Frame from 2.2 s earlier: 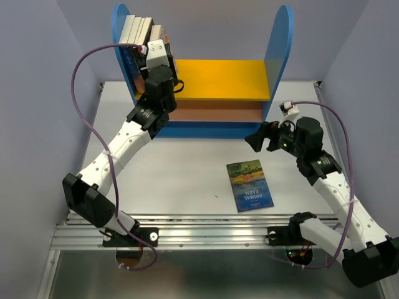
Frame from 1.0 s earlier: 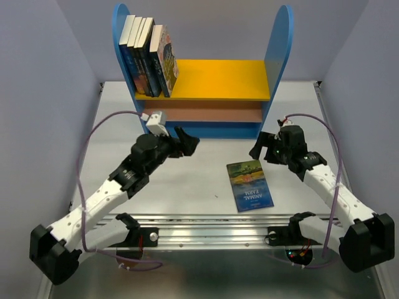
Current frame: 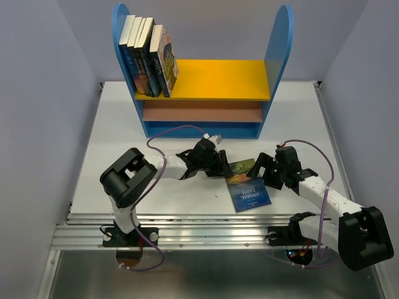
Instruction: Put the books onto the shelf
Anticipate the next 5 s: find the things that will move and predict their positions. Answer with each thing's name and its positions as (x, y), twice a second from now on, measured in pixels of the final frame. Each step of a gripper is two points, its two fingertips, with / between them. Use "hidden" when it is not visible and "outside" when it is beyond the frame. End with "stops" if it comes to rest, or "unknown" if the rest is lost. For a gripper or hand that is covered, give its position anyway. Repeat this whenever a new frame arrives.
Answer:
Animal Farm paperback: (247, 185) (239, 179) (234, 176) (235, 166) (238, 154) (241, 141) (236, 150) (233, 158) (232, 160) (217, 160) (203, 149)
robot's left gripper: (225, 175)/(233, 174) (224, 166)/(228, 165) (222, 163)/(226, 163) (224, 164)/(227, 164) (226, 166)/(229, 166) (207, 149)/(225, 150) (198, 149)/(213, 159) (212, 141)/(224, 158) (215, 153)/(223, 167) (209, 155)/(210, 155) (190, 156)/(192, 156)
robot's right gripper: (246, 175)/(262, 183) (241, 174)/(254, 182) (240, 170)/(249, 178) (239, 163)/(246, 170) (246, 167)/(247, 167) (243, 141)/(244, 140) (236, 142)/(236, 140) (229, 158)/(228, 157) (227, 159)/(226, 158) (224, 158)/(219, 144) (217, 142)/(224, 119)

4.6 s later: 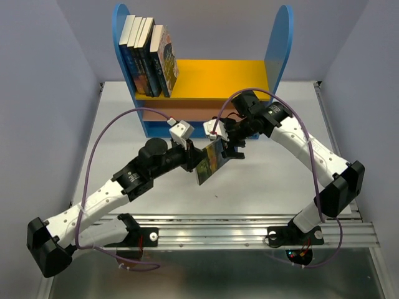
Animal Farm paperback: (214, 160) (200, 147) (185, 124) (180, 115) (190, 115) (196, 122) (198, 143) (193, 133) (181, 96) (174, 63) (171, 60)
robot's left gripper: (205, 152)/(206, 153) (185, 152)/(187, 152) (168, 134)/(169, 134) (156, 129)/(157, 129) (170, 129)/(171, 129) (162, 126)/(175, 126) (182, 130)/(199, 138) (192, 132)/(193, 132) (183, 89)/(185, 89) (177, 61)/(179, 61) (168, 53)/(170, 53)
robot's right gripper: (223, 159)/(218, 136) (217, 132)/(230, 112) (206, 126)/(217, 118) (198, 131)/(195, 125) (195, 126)/(190, 124) (196, 132)/(195, 131) (201, 150)/(201, 149) (200, 144)/(201, 127) (225, 111)/(245, 101) stops

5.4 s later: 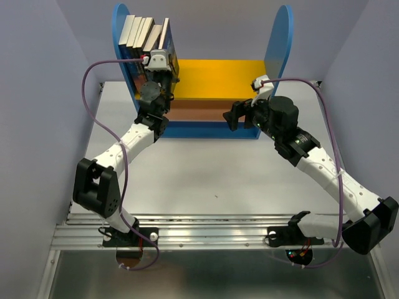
robot's left gripper: (166, 54)/(168, 54) (159, 53)/(166, 52) (158, 54)/(160, 54) (156, 56)/(165, 55) (154, 59)/(176, 56) (112, 56)/(139, 46) (168, 51)/(194, 53) (194, 68)/(218, 67) (177, 72)/(200, 69) (169, 69)/(192, 65) (168, 59)/(193, 55)
robot's right gripper: (225, 112)/(245, 103) (224, 112)/(244, 104) (223, 114)/(243, 105) (221, 116)/(240, 107) (216, 118)/(235, 109) (210, 110)/(228, 101) (210, 107)/(229, 98) (236, 116)/(258, 113) (237, 116)/(259, 113) (236, 117)/(258, 115) (234, 119)/(256, 116)

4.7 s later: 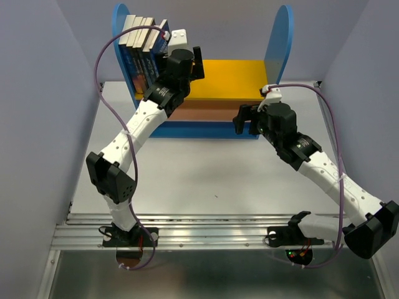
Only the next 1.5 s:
robot's left gripper: (171, 68)/(195, 64) (169, 55)/(195, 52) (118, 95)/(141, 84) (103, 129)/(120, 110)

